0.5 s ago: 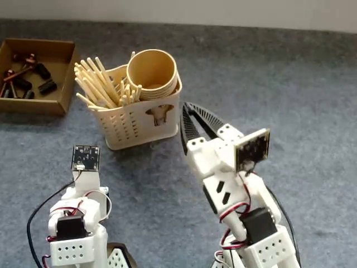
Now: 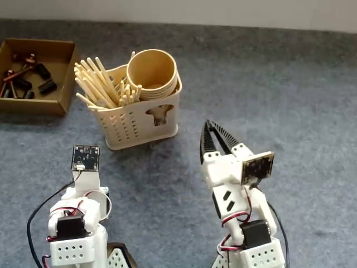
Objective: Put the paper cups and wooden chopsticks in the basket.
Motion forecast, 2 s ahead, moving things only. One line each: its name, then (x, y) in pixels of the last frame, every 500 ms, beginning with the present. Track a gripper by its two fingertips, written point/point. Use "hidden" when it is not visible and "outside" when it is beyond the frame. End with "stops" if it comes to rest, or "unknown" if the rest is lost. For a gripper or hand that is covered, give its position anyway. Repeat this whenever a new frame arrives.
right gripper: (206, 121)/(209, 120) (205, 160)/(208, 159) (216, 186)/(219, 185) (224, 187)/(226, 186) (229, 188)/(232, 187)

